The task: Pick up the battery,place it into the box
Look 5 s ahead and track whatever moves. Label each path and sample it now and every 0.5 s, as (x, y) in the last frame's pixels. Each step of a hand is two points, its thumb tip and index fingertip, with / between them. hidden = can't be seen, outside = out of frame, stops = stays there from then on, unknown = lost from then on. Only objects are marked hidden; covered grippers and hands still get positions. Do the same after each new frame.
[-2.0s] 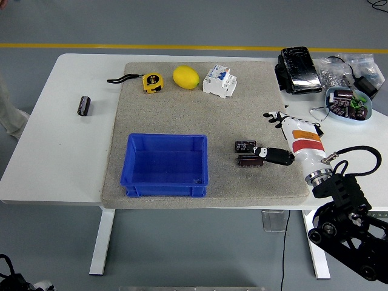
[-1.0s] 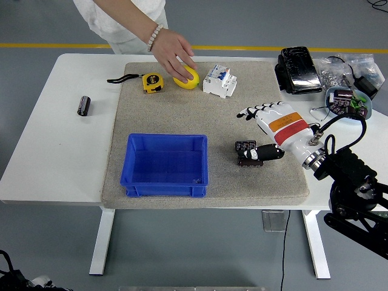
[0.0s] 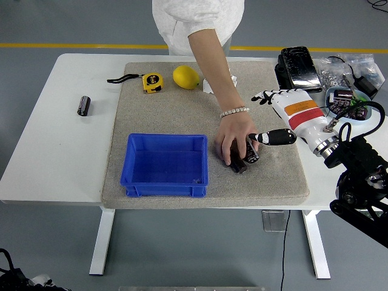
short black cylindrical battery: (250, 152) (250, 152) (250, 152) (250, 152) (250, 152) (250, 152) (251, 153) (252, 154) (252, 153) (239, 146) (212, 142)
white five-fingered robot hand: (249, 136)/(252, 99) (253, 119)/(267, 87) (247, 141)/(241, 99) (249, 156)/(235, 122) (252, 165)/(236, 135) (254, 167)/(237, 139) (255, 166)/(241, 141) (258, 166)/(246, 143) (257, 165)/(245, 143) (245, 158)/(233, 135) (219, 155)/(204, 132)
human hand with bracelet on the left: (256, 150)/(242, 158) (217, 47)/(209, 58) outside outside (100, 6)/(98, 8) outside outside outside outside outside outside

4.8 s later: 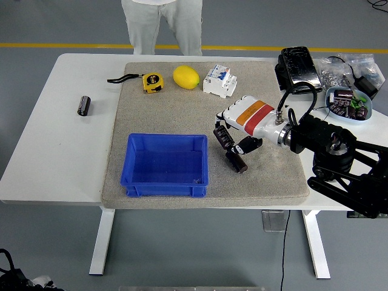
short black cylindrical battery: (224, 137) (193, 150) (170, 164) (172, 176) stops
white five-fingered robot hand: (230, 150)/(217, 126) (202, 162)/(184, 140) (180, 171)/(157, 148) (192, 161)/(157, 127) (225, 152)/(194, 119) (243, 165)/(217, 137) (245, 173)/(220, 145) (239, 173)/(216, 145) (237, 176)/(217, 150) (239, 172)/(223, 152) (240, 172)/(222, 150)

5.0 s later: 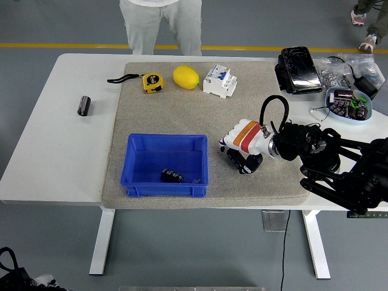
long dark brown cylindrical battery: (237, 160) (235, 159) (230, 153) (212, 142) (186, 141) (173, 157) (177, 161) stops
white five-fingered robot hand: (240, 172)/(222, 150) (238, 171)/(222, 150) (233, 167)/(218, 145) (217, 157)/(201, 133) (194, 153)/(170, 126) (182, 158)/(143, 123) (169, 144)/(142, 84) (194, 117)/(180, 60) (264, 75)/(247, 53) (298, 57)/(274, 53) (298, 60)/(270, 58)
human hand on the right: outside outside (190, 6)/(194, 9) (130, 6)/(134, 10) (64, 16)/(69, 21) outside outside outside outside outside outside

